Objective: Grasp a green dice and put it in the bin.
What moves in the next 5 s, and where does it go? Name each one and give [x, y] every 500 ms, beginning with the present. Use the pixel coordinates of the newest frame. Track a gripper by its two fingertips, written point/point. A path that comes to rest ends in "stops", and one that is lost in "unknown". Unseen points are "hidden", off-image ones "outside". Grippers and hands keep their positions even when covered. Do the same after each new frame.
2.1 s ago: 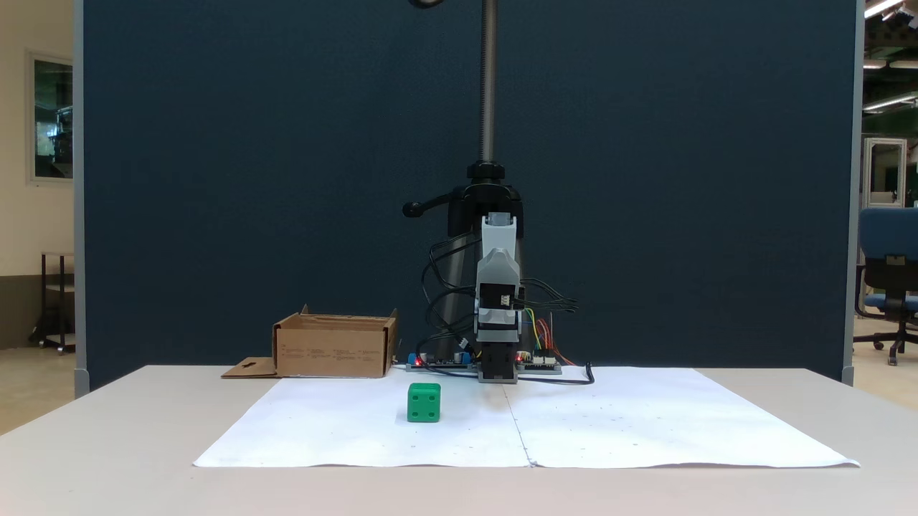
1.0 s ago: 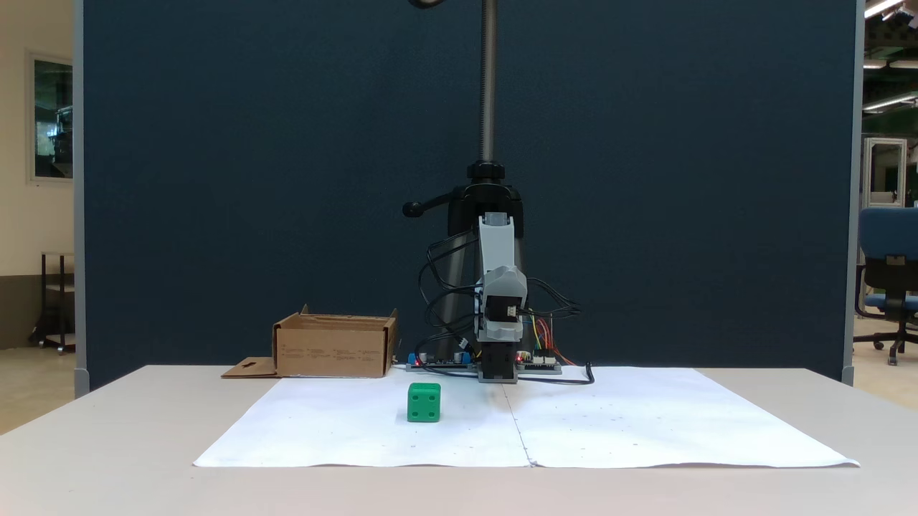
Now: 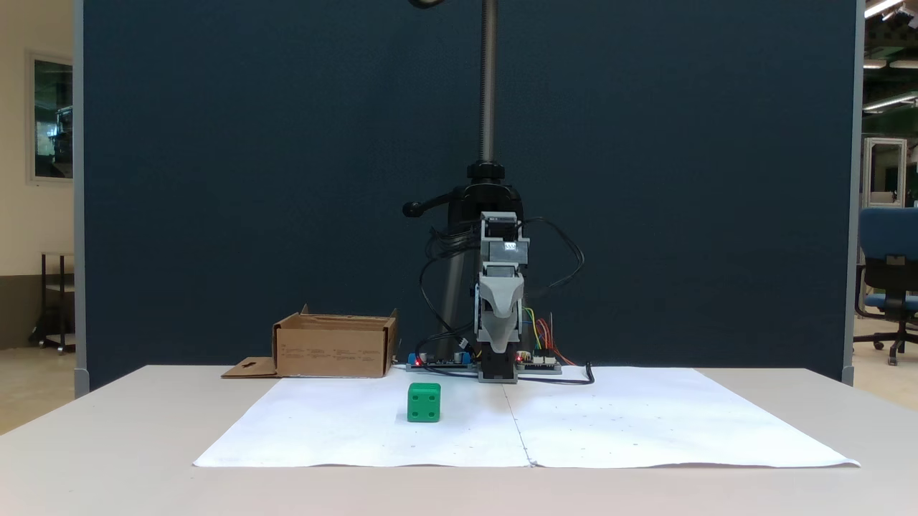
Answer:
gripper: [513, 301]/[510, 331] [475, 332]/[476, 349] [452, 354]/[451, 362] [429, 353]/[434, 356] [429, 381]/[433, 376] [428, 391]/[433, 384] [420, 403]/[427, 393] [422, 412]/[426, 401] [417, 420]/[422, 408] stops

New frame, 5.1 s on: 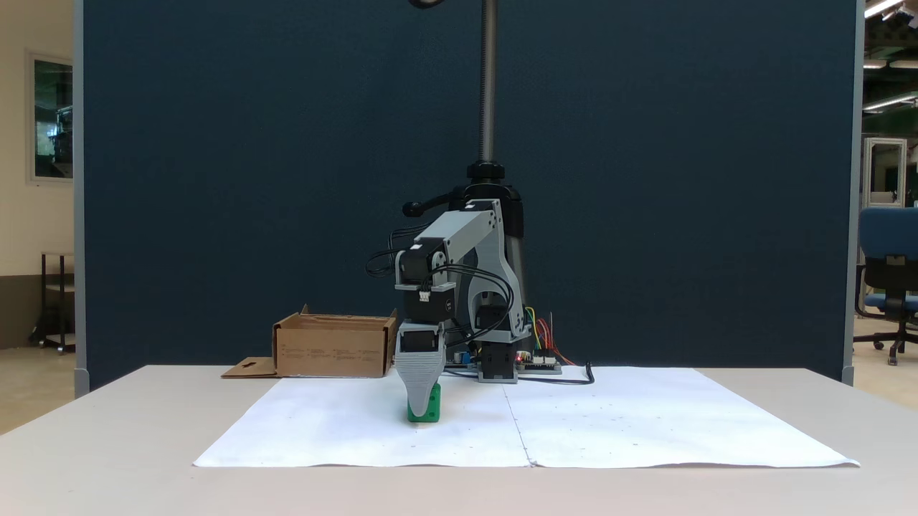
green dice: [423, 403] [423, 403] [423, 403] [423, 403] [423, 403] [423, 403] [413, 390] [387, 360] [361, 329] [340, 302] [321, 277]
gripper: [413, 425]/[420, 413] [413, 428]/[421, 415] [414, 428]/[421, 417] [415, 428]/[421, 418] [420, 430]/[426, 420] [414, 433]/[421, 424] [415, 432]/[420, 426] [414, 430]/[421, 425] [338, 334]/[355, 345] [279, 253]/[294, 271] [289, 260]/[303, 274]

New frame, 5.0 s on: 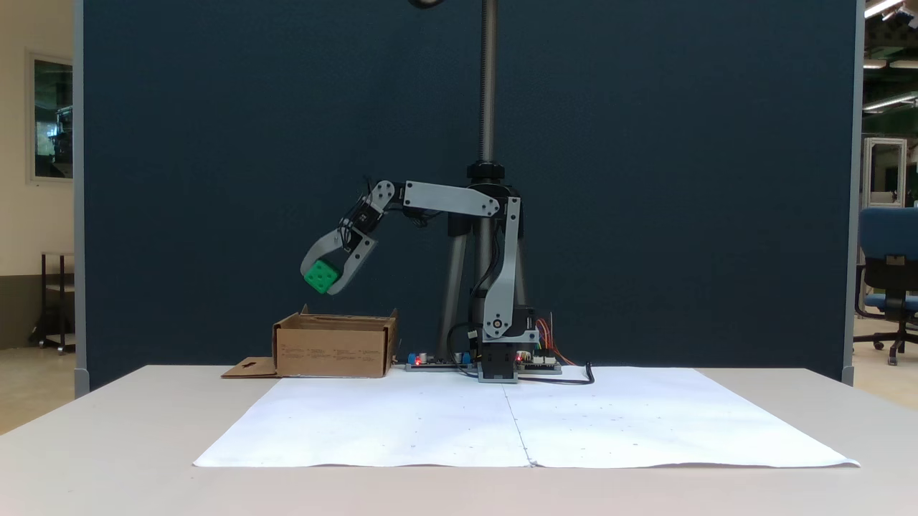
gripper: [289, 260]/[303, 274] [297, 295]/[313, 305] [281, 291]/[313, 310] [278, 199]/[300, 235] [354, 190]/[378, 236] [464, 265]/[474, 311] [513, 310]/[514, 353] [517, 277]/[519, 324] [511, 233]/[514, 277] stops

